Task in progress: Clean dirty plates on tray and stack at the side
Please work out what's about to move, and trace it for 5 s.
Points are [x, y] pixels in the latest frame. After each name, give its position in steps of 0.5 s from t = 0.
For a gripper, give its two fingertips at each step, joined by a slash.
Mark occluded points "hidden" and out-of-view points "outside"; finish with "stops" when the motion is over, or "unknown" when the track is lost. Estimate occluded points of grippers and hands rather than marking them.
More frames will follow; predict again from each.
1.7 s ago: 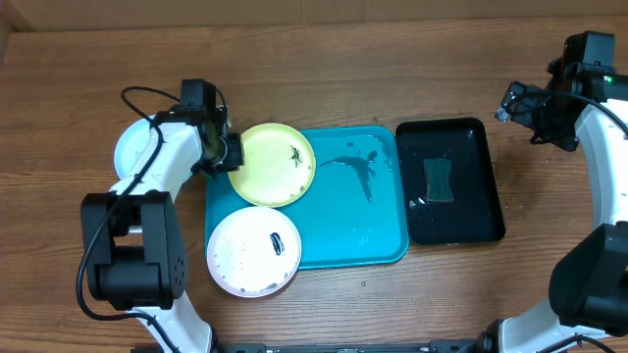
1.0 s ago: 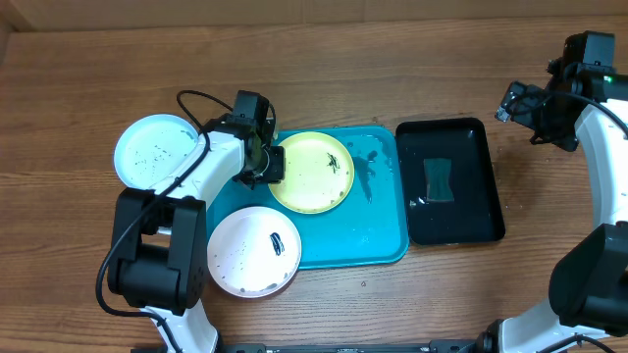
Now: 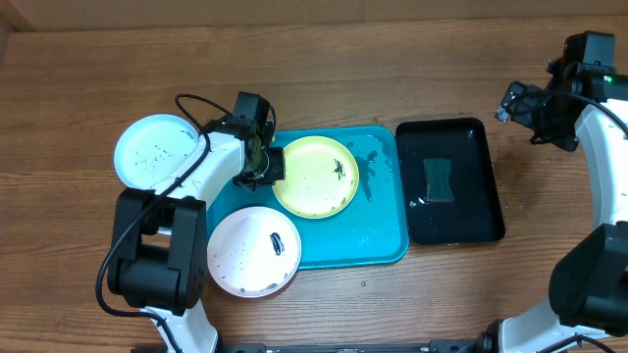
robot's right gripper: [502, 116]/[550, 135] [472, 153]/[498, 166] [439, 160]/[471, 164] [430, 170]/[458, 171] [435, 186]/[448, 186] [438, 187]/[445, 188] [443, 193]/[444, 193] [445, 181]/[449, 181] [446, 187]/[446, 188] [450, 190]/[450, 190] [450, 182]/[451, 182]

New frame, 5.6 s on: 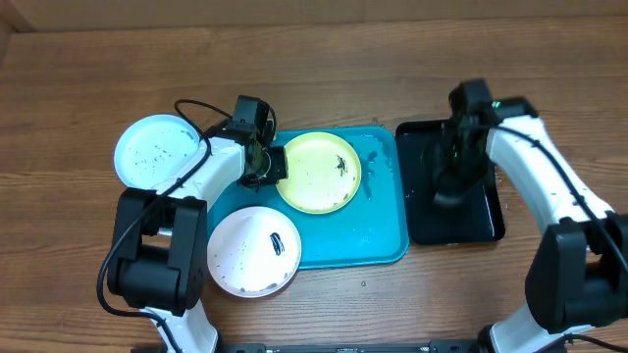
green sponge: [449, 181] [373, 128] [333, 167] [340, 167] [345, 174] [334, 176] [337, 168] [431, 147] [452, 171] [451, 178] [451, 178]
robot's right gripper: [450, 185]/[451, 185] [377, 135]/[377, 135] [343, 165]/[343, 165] [354, 162]/[354, 162] [354, 166]/[354, 166] [339, 171]/[339, 171] [326, 162]/[326, 162] [435, 154]/[435, 154] [454, 175]/[454, 175] [463, 130]/[507, 134] [537, 133]/[586, 155]

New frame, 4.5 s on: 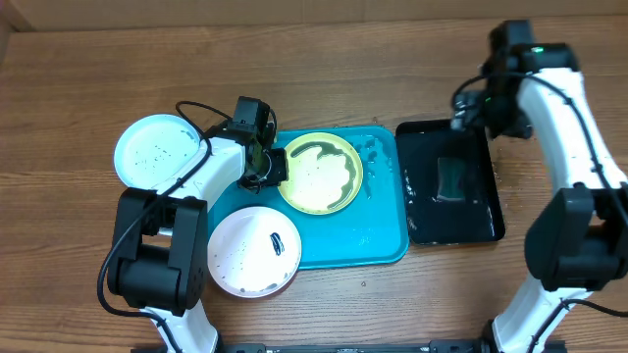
yellow plate: [320, 173] [320, 173] [319, 174] [344, 157] [387, 128] [450, 157] [472, 136] [458, 126] [463, 150] [421, 151] [309, 118]
robot's left gripper: [277, 179]/[280, 178] [276, 180]/[280, 180] [278, 180]/[278, 180] [278, 140]/[278, 140] [340, 123]/[340, 123] [406, 137]/[406, 137] [441, 129]/[442, 129] [436, 121]/[436, 121] [426, 141]/[427, 141] [411, 151]/[411, 151] [269, 121]/[269, 121]
robot's right gripper: [463, 130]/[507, 134] [537, 133]/[586, 155] [540, 127]/[588, 151] stops

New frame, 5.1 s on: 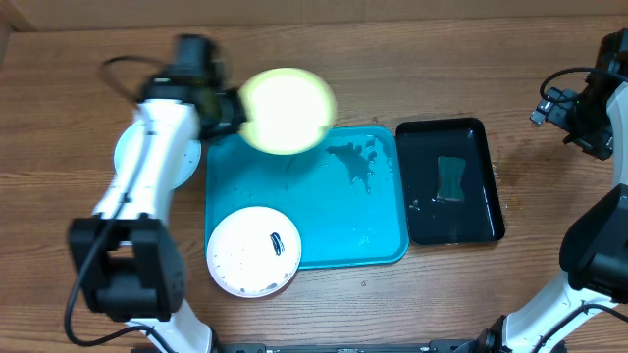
yellow plate: [286, 111] [156, 136] [149, 152] [155, 153] stops
robot's left gripper: [235, 124]/[235, 124] [102, 170]/[102, 169] [121, 181]/[121, 181] [118, 181]/[123, 175] [159, 187]/[181, 160] [191, 197]/[216, 179] [217, 259]/[248, 244] [205, 267]/[233, 251] [217, 285]/[230, 274] [224, 286]/[229, 282] [226, 290]/[230, 287]

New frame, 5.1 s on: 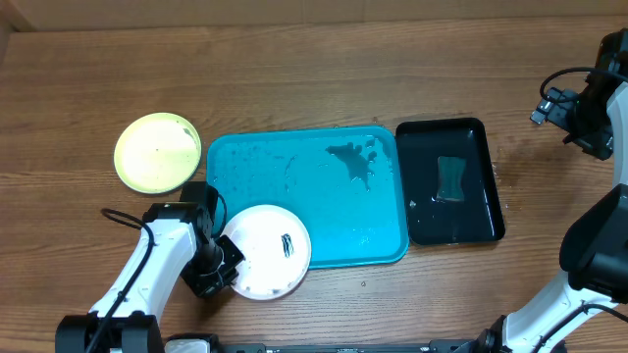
white plate: [265, 252] [281, 210] [294, 195] [300, 194] [300, 195] [301, 191] [303, 185] [309, 185] [313, 184] stops
robot's left gripper: [231, 285]/[231, 285] [250, 239]/[250, 239] [265, 216]/[266, 215] [239, 193]/[272, 181] [245, 190]/[263, 186] [257, 196]/[260, 196] [258, 192]/[262, 191] [269, 197]/[276, 196] stops
robot's right gripper: [540, 127]/[588, 151] [540, 127]/[588, 151] [540, 127]/[588, 151] [540, 127]/[588, 151] [540, 127]/[588, 151] [540, 127]/[588, 151] [540, 127]/[588, 151] [510, 138]/[544, 159] [451, 176]/[488, 183] [443, 180]/[465, 182] [441, 180]/[460, 181]

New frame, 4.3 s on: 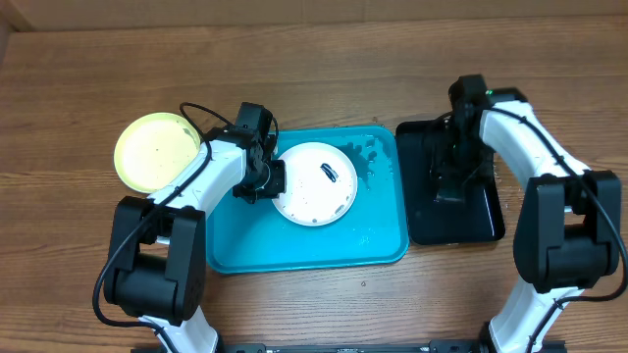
green sponge: [451, 178] [449, 178] [447, 178] [446, 177] [445, 178] [444, 177] [444, 175] [444, 172] [445, 170] [447, 172] [445, 163]
robot's right gripper: [440, 180]/[470, 182] [446, 180]/[460, 181] [445, 180]/[454, 181] [439, 179]/[458, 181] [438, 185]/[462, 187] [446, 185]/[447, 185] [452, 173]/[452, 173] [447, 175]/[447, 175] [448, 177]/[448, 177] [449, 181]/[450, 181] [448, 169]/[448, 169]

